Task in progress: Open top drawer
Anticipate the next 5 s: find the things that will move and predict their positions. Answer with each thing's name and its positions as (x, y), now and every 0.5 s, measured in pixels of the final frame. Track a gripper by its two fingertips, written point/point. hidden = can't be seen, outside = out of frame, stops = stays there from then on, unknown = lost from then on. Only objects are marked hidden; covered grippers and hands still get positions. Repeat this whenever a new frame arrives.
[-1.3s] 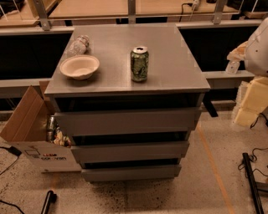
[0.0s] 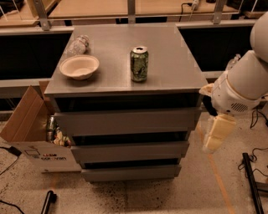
grey drawer: (128, 120) (128, 120) (128, 120) (128, 120) (128, 120) (128, 120) (128, 120) (128, 120) (128, 120) (128, 123) (128, 128)
robot gripper: (200, 91)/(207, 151) (196, 92)/(201, 151) (183, 95)/(182, 149) (173, 98)/(170, 151) (165, 101)/(163, 153) (161, 104)/(160, 153) (159, 104)/(160, 149) (158, 104)/(160, 143) (157, 105)/(160, 140) (157, 113)/(161, 149) (156, 124)/(163, 161)

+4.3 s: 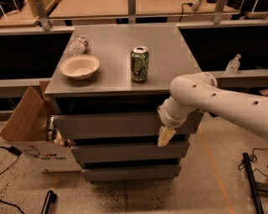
grey drawer: (128, 122) (128, 127) (128, 131) (129, 133) (129, 133) (129, 133) (129, 133) (129, 133) (129, 133) (129, 135) (129, 140)
robot gripper: (157, 109)/(160, 145) (156, 120)/(163, 157) (159, 133)/(169, 172) (164, 142)/(178, 184) (165, 137)/(178, 173) (164, 129)/(171, 154) (158, 127)/(161, 138) (150, 128)/(152, 131) (142, 131)/(144, 133) (135, 136)/(137, 139) (134, 143)/(137, 146)

